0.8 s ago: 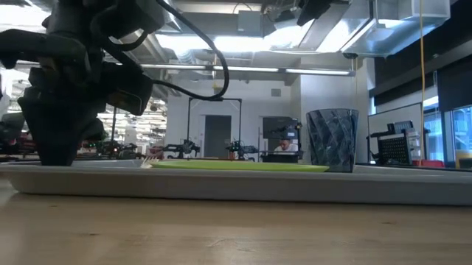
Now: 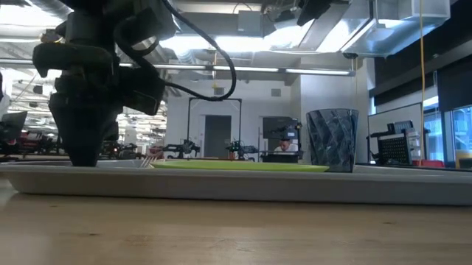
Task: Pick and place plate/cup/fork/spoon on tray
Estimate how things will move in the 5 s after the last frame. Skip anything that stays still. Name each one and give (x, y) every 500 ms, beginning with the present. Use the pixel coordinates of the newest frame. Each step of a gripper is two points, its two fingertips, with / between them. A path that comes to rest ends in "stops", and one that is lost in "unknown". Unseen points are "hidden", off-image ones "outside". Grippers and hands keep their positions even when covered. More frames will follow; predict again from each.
robot's left gripper: (87, 180)/(87, 180) (107, 90)/(107, 90) (82, 112)/(82, 112) (100, 122)/(100, 122) (124, 36)/(124, 36) outside outside (101, 11)/(101, 11) (116, 44)/(116, 44) (120, 61)/(120, 61) (119, 59)/(119, 59)
robot's right gripper: (301, 23)/(299, 26) (312, 22)/(310, 27) (352, 54)/(352, 54) (378, 93)/(377, 93) outside outside outside (395, 3)/(395, 3) (389, 30)/(389, 31) (381, 59)/(381, 60) (382, 64)/(381, 64)

